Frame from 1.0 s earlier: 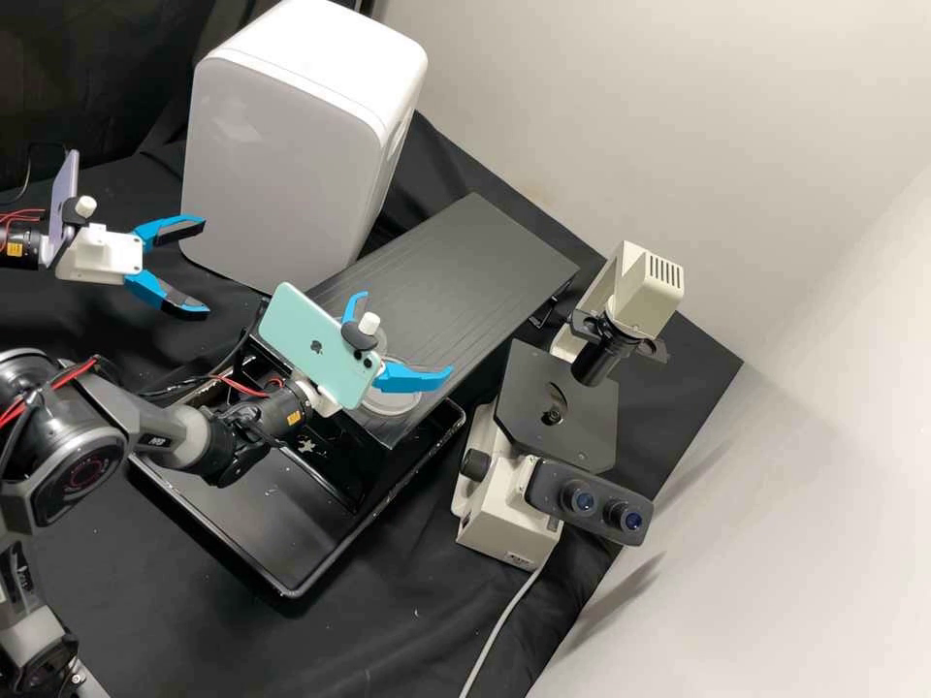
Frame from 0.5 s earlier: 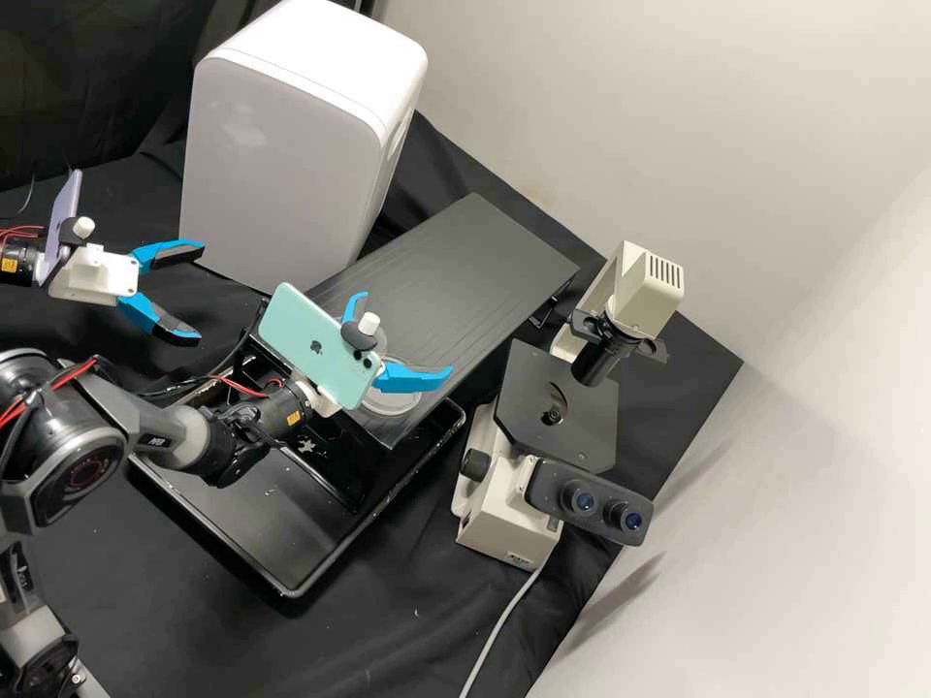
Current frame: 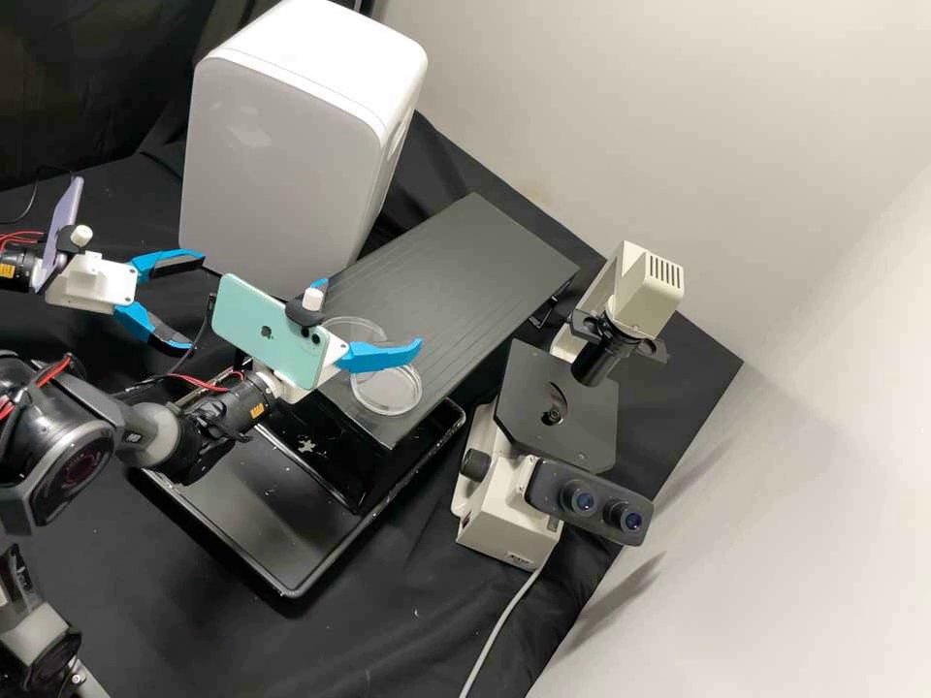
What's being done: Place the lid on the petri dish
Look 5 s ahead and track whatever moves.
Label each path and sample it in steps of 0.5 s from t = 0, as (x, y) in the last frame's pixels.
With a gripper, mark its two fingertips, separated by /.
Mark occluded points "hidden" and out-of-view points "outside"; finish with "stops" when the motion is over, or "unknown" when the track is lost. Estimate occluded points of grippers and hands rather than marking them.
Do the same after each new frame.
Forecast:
clear petri dish lid: (352, 343) (352, 343) (352, 343) (354, 343) (361, 345) (364, 344) (374, 359) (370, 369) (385, 381) (396, 390) (392, 384)
robot's right gripper: (416, 347)/(324, 284) (404, 368)/(316, 307) (396, 356)/(335, 314) (398, 355)/(337, 312) (407, 363)/(347, 316) (406, 388)/(347, 336) (431, 416)/(377, 358) (428, 413)/(375, 354) (419, 394)/(363, 338) stops

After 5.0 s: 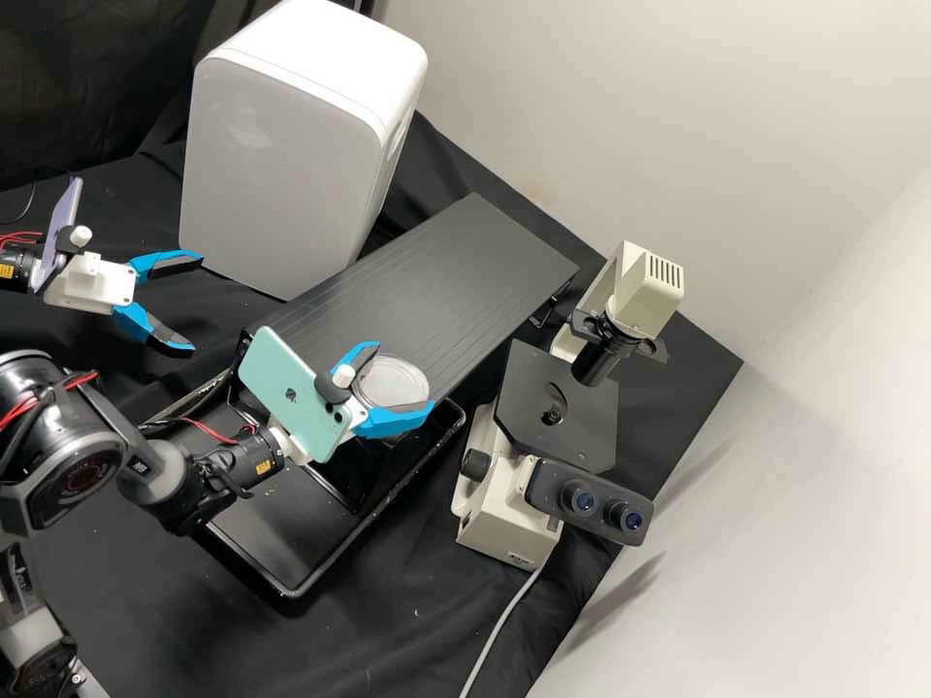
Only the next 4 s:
robot's right gripper: (427, 410)/(373, 351) (419, 394)/(363, 338) (419, 395)/(363, 339) (416, 395)/(360, 337) (422, 413)/(342, 329) (420, 417)/(341, 333) (422, 417)/(343, 334) (416, 401)/(363, 344) (423, 415)/(344, 333)

